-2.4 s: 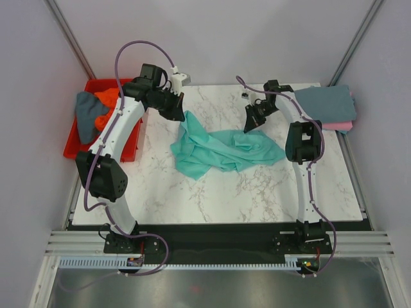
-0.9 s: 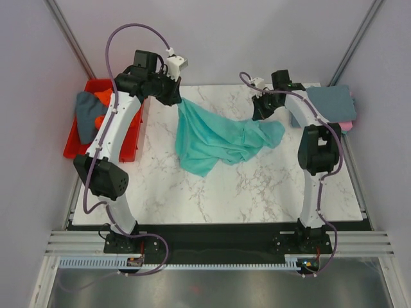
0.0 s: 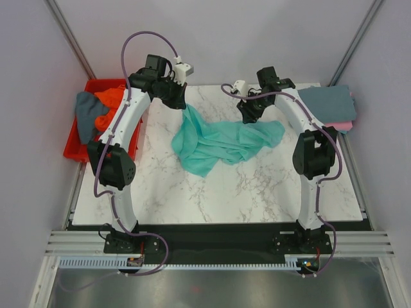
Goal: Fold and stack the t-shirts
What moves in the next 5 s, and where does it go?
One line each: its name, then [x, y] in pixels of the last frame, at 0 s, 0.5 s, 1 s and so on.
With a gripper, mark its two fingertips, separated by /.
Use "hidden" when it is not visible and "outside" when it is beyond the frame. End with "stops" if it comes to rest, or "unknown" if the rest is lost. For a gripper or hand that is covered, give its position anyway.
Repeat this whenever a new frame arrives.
teal t-shirt: [222, 141] [222, 141] [222, 141] [222, 141] [222, 141] [222, 139] [224, 128] [233, 124] [252, 142] [251, 154] [233, 116]
robot's left gripper: [186, 107]/[186, 107] [186, 108]/[186, 108] [186, 108]/[186, 108] [186, 108]/[186, 108] [186, 108]/[186, 108] [187, 107]/[187, 107] [167, 83]/[167, 83] [152, 98]/[152, 98] [138, 110]/[138, 110] [170, 129]/[170, 129] [159, 94]/[159, 94]
robot's right gripper: [243, 123]/[246, 116] [241, 128]/[244, 121] [242, 129]/[245, 123] [242, 134]/[244, 129] [242, 131]/[243, 129] [248, 115]/[248, 115] [284, 74]/[284, 74] [322, 68]/[322, 68] [375, 75]/[375, 75] [292, 65]/[292, 65] [311, 55]/[311, 55]

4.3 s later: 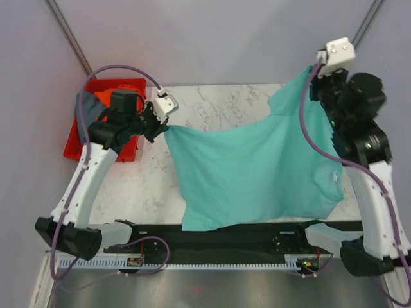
teal t-shirt: [258, 168] [235, 125] [251, 117] [251, 144] [239, 170] [221, 152] [220, 148] [220, 143] [220, 146] [220, 152] [220, 154]
robot's left gripper: [167, 127]/[167, 127] [166, 102]/[166, 102] [144, 108]/[144, 108] [130, 108]/[130, 108] [162, 118]/[162, 118] [159, 111]/[159, 111] [160, 98]/[160, 98] [161, 95]/[161, 95] [158, 104]/[158, 104] [155, 116]/[155, 116] [154, 115]/[154, 115]
robot's right gripper: [314, 67]/[314, 67] [298, 60]/[298, 60] [349, 76]/[349, 76] [373, 68]/[373, 68] [282, 74]/[282, 74] [261, 88]/[261, 88] [264, 86]/[264, 86] [267, 80]/[267, 80] [271, 85]/[271, 85] [270, 102]/[270, 102] [275, 108]/[275, 108]

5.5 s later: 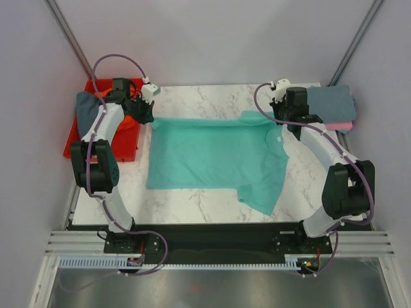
teal t-shirt: [220, 157] [220, 160] [220, 160] [220, 160] [220, 160] [220, 160] [221, 156] [222, 150] [224, 145] stops
robot's left gripper: [153, 120]/[153, 120] [150, 132]/[156, 136] [151, 117]/[158, 121] [160, 125]/[164, 126] [164, 133]/[167, 133] [164, 133]/[168, 133] [164, 132]/[169, 132] [158, 132]/[164, 132] [164, 121]/[171, 122] [160, 100]/[172, 102] [159, 149]/[166, 154]
robot's right gripper: [277, 114]/[277, 114] [272, 132]/[276, 131] [264, 119]/[269, 117] [251, 133]/[254, 132] [242, 138]/[245, 137] [235, 149]/[238, 148] [255, 133]/[258, 133] [256, 130]/[261, 129] [259, 116]/[264, 116] [266, 107]/[272, 106] [268, 161]/[271, 155]

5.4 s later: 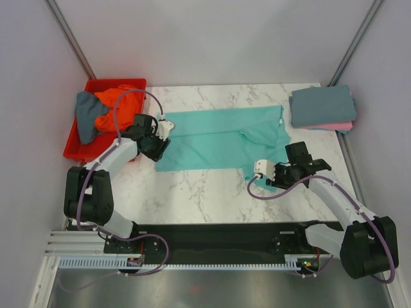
robot's left gripper: [153, 151]/[161, 157] [153, 145]/[161, 151] [154, 164]/[163, 167] [157, 169]/[161, 171] [160, 168]/[160, 168] [162, 143]/[162, 143] [161, 138]/[161, 138] [162, 147]/[162, 147] [162, 149]/[162, 149] stops
robot's right gripper: [274, 185]/[274, 179] [272, 196]/[271, 189] [271, 191]/[271, 191] [269, 189]/[269, 189] [268, 180]/[268, 180] [264, 149]/[264, 149] [269, 129]/[272, 124] [262, 164]/[264, 160] [261, 168]/[262, 164] [255, 168]/[256, 165] [255, 167]/[256, 164]

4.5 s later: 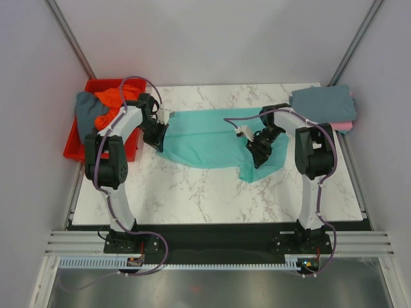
teal t-shirt: [226, 140] [226, 140] [225, 140] [225, 140] [223, 137] [222, 132] [222, 129] stops
robot's left gripper: [162, 151]/[162, 151] [163, 151]/[163, 151] [163, 151]/[163, 151] [163, 151]/[163, 151] [163, 142]/[163, 142] [164, 135]/[164, 135] [159, 129]/[159, 129] [157, 129]/[157, 129] [158, 125]/[158, 125] [158, 107]/[171, 112] [172, 131]/[181, 133]
robot's right gripper: [255, 168]/[256, 165] [254, 167]/[255, 163] [251, 169]/[251, 167] [256, 159]/[256, 159] [263, 139]/[263, 139] [270, 116]/[270, 116] [271, 104]/[271, 104] [269, 102]/[269, 102] [267, 100]/[267, 100] [263, 97]/[278, 87] [255, 116]/[271, 116]

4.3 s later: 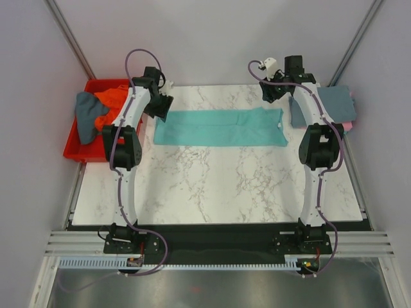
teal t-shirt: [221, 128] [221, 128] [221, 128] [220, 129] [219, 135] [219, 138] [219, 138] [216, 138] [214, 142] [220, 148] [224, 151]
robot's left gripper: [155, 117]/[166, 120] [168, 123]/[178, 125] [172, 127]/[181, 128] [169, 135]/[177, 137] [183, 164]/[190, 168] [170, 130]/[180, 134] [162, 142]/[171, 145] [164, 146]/[172, 149] [177, 165]/[184, 170] [193, 179]/[198, 185] [206, 182]/[210, 188]
robot's right gripper: [264, 99]/[271, 92] [259, 104]/[276, 101] [251, 120]/[267, 121] [250, 118]/[265, 119] [242, 107]/[256, 108] [255, 94]/[270, 95] [259, 116]/[274, 120] [257, 115]/[271, 119] [241, 107]/[254, 109] [235, 104]/[248, 107] [229, 100]/[242, 103]

